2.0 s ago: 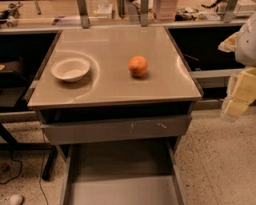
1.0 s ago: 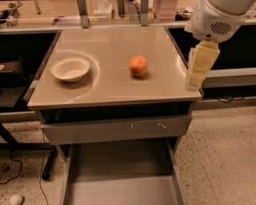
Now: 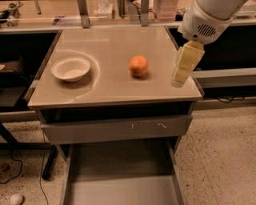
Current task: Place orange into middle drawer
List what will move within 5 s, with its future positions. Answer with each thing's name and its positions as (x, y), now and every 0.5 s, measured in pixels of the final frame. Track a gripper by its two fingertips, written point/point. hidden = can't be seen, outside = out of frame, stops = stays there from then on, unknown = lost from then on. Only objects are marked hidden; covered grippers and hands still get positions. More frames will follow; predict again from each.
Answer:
orange: (138, 66) (138, 66) (138, 66) (138, 66) (138, 66) (138, 66) (138, 66) (138, 66) (139, 64) (140, 63) (143, 61)
yellow-fingered robot gripper: (177, 85)/(176, 73) (157, 73)/(158, 63) (140, 64)/(143, 55) (139, 65)/(142, 57) (136, 69)/(140, 60) (135, 72)/(138, 63) (133, 75)/(136, 66) (133, 76)/(136, 67) (134, 75)/(136, 67) (136, 74)/(137, 67) (139, 72)/(140, 65)

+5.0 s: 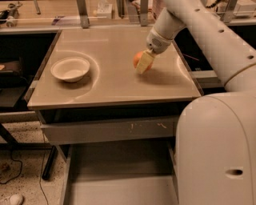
orange: (143, 61) (152, 66) (156, 80) (158, 85) (164, 102) (164, 123) (163, 134) (152, 161) (147, 172) (142, 176) (137, 181)
yellow-fingered robot gripper: (139, 72)/(140, 65) (147, 77)/(147, 69) (150, 92)/(151, 83) (152, 98)/(152, 89) (156, 115)/(157, 105) (155, 138)/(156, 126) (154, 149)/(154, 137) (143, 174)/(144, 164) (138, 183)/(139, 173) (133, 186)/(134, 177) (129, 189)/(130, 181)

